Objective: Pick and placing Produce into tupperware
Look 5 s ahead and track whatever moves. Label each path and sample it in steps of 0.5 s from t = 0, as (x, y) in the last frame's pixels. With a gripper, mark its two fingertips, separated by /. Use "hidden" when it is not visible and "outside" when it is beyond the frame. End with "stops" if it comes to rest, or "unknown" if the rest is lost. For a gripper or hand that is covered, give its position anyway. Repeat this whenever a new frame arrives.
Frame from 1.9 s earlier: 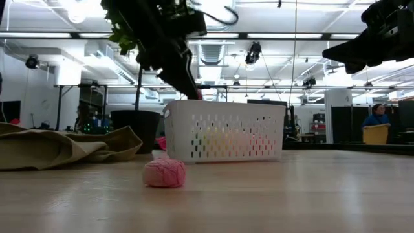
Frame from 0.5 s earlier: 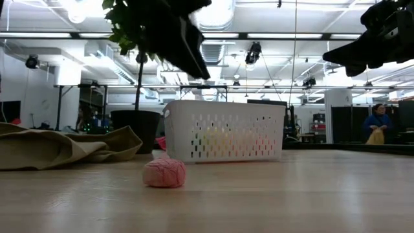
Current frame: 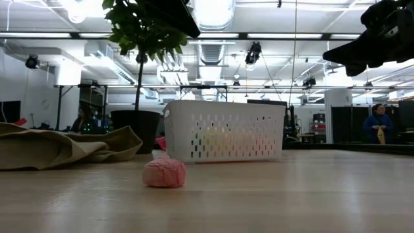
pink yarn ball: (164, 173) (164, 173) (164, 173) (164, 173) (169, 150) (203, 71) (207, 80) (206, 106) hidden hidden hidden
robot's left gripper: (194, 32)/(183, 18) (187, 103)/(168, 100) (187, 152)/(162, 162) (182, 173)/(162, 186) (177, 165)/(174, 167) (203, 60)/(203, 59) (208, 78)/(210, 78) (204, 101)/(206, 101) (222, 89)/(230, 87) outside outside
robot's right gripper: (323, 57)/(323, 57) (323, 57)/(323, 57) (323, 57)/(323, 57) (323, 57)/(323, 57) (323, 57)/(323, 57) (323, 57)/(323, 57) (323, 53)/(323, 53) (323, 53)/(323, 53) (323, 52)/(323, 52) (332, 26)/(332, 26) (328, 46)/(328, 46)

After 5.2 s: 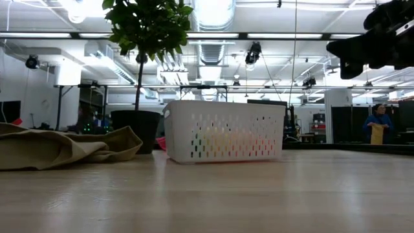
robot's left gripper: outside outside (109, 6)/(109, 6) (92, 23)/(92, 23) (95, 51)/(95, 51) (93, 54)/(93, 54) stops
robot's right gripper: (326, 49)/(326, 49) (326, 51)/(326, 51) (324, 53)/(324, 53) (324, 53)/(324, 53) (324, 54)/(324, 54) (324, 54)/(324, 54) (326, 62)/(326, 62) stops

